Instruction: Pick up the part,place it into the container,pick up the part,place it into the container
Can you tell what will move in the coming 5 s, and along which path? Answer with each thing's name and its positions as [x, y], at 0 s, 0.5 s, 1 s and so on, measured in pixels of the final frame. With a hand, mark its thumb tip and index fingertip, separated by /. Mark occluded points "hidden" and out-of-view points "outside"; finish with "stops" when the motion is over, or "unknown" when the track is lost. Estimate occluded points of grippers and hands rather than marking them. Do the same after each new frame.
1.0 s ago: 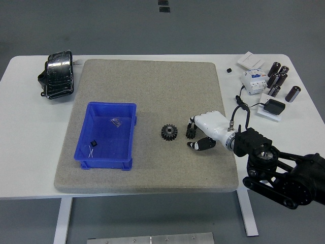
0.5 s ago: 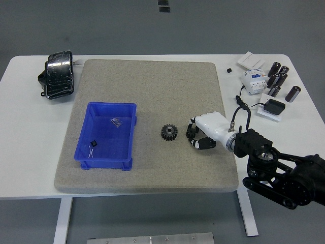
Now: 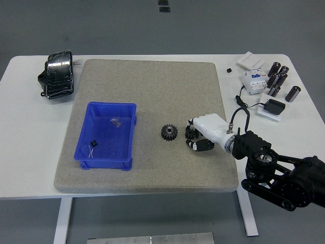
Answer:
small black gear: [191, 134] [192, 134] [181, 126] [117, 128] [113, 141] [112, 152] [114, 155] stops
white five-fingered robot hand: [187, 141]/[188, 128] [189, 141]/[188, 128] [179, 134]/[177, 121] [117, 137]/[112, 123] [113, 149]/[108, 135] [103, 150]/[95, 121] [146, 128]/[144, 101] [166, 135]/[166, 112] [166, 140]/[165, 120] [164, 143]/[163, 121] [165, 144]/[164, 123]

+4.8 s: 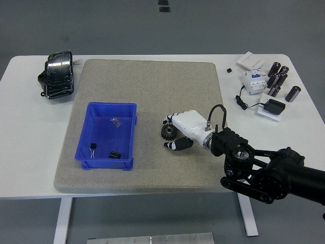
large black gear: [169, 132] [170, 132] [167, 131] [132, 125] [109, 135] [105, 148] [95, 151] stops
white five-fingered robot hand: [165, 145]/[164, 123] [166, 143]/[165, 124] [164, 141]/[163, 124] [130, 136]/[126, 117] [110, 147]/[102, 127] [108, 154]/[98, 132] [104, 140]/[99, 117] [142, 98]/[143, 78] [178, 76]/[180, 63] [199, 83]/[200, 72] [215, 74]/[215, 66]

